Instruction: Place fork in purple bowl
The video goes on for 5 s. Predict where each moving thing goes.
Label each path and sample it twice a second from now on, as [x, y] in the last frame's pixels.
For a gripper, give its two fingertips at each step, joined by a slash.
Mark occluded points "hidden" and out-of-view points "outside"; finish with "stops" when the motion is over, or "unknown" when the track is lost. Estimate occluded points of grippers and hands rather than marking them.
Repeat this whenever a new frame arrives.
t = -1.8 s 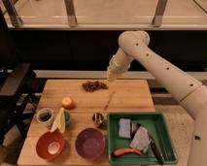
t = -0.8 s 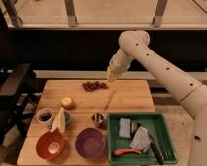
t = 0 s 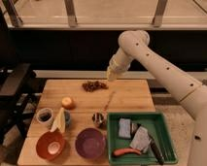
robot's right gripper: [112, 81]/[109, 81] [112, 81]/[109, 81] [120, 81]/[104, 80] [124, 83]/[104, 81] [121, 87]/[104, 84] [121, 88]/[103, 85] [116, 88]/[99, 85] [116, 92]/[99, 90] [117, 96]/[100, 93] [116, 96]/[99, 94] [112, 96]/[103, 95]

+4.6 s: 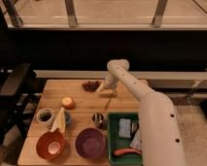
toothbrush-like thin fork: [110, 101] [108, 101] [107, 101] [106, 101] [106, 100] [104, 93] [101, 88] [97, 97] [95, 102] [91, 108] [87, 116]
robot's right gripper: [114, 96]/[98, 94] [111, 95]/[104, 94] [107, 96]/[106, 96] [107, 96]/[106, 96] [107, 96]/[106, 95] [106, 85]/[105, 85] [102, 79]/[101, 79] [98, 88]/[96, 88] [97, 90]/[96, 89] [96, 92]/[95, 91] [86, 105]/[85, 104]

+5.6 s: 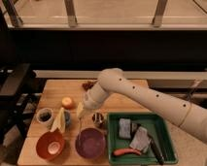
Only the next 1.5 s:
toothbrush-like thin fork: [80, 130] [80, 140] [86, 141] [90, 141]
robot's right gripper: [82, 117]/[80, 117] [86, 126]/[74, 126] [95, 128]/[76, 125] [97, 130]/[78, 126]

